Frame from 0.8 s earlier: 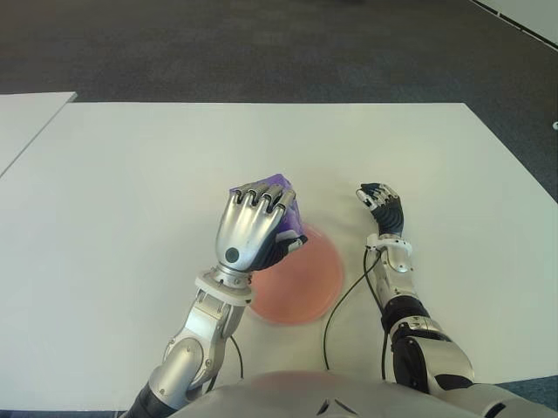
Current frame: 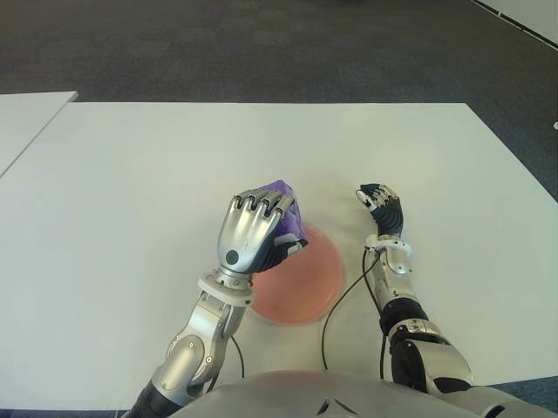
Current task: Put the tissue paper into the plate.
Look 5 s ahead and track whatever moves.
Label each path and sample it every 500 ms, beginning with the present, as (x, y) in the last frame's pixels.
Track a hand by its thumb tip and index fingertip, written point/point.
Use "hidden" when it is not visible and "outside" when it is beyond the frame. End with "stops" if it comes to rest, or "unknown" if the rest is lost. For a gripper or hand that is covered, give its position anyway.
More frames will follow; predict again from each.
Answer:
purple tissue pack: (271, 218) (275, 219) (296, 250) (302, 255) stops
left robot hand: (306, 242)/(291, 196) (310, 240)/(294, 195) (330, 246)/(304, 172) (328, 243)/(303, 170) (323, 237)/(298, 167) (303, 223)/(277, 161) (242, 189)/(209, 152) (224, 196)/(206, 182) (214, 207)/(206, 199) (214, 222)/(209, 211) (215, 226)/(214, 216)
right robot hand: (357, 192)/(362, 186) (355, 192)/(359, 187) (352, 192)/(357, 186) (351, 189)/(354, 184) (348, 187)/(351, 183) (346, 185)/(350, 182) (348, 186)/(350, 182) (352, 193)/(356, 185) (357, 206)/(360, 194) (361, 221)/(364, 206) (362, 227)/(364, 212)

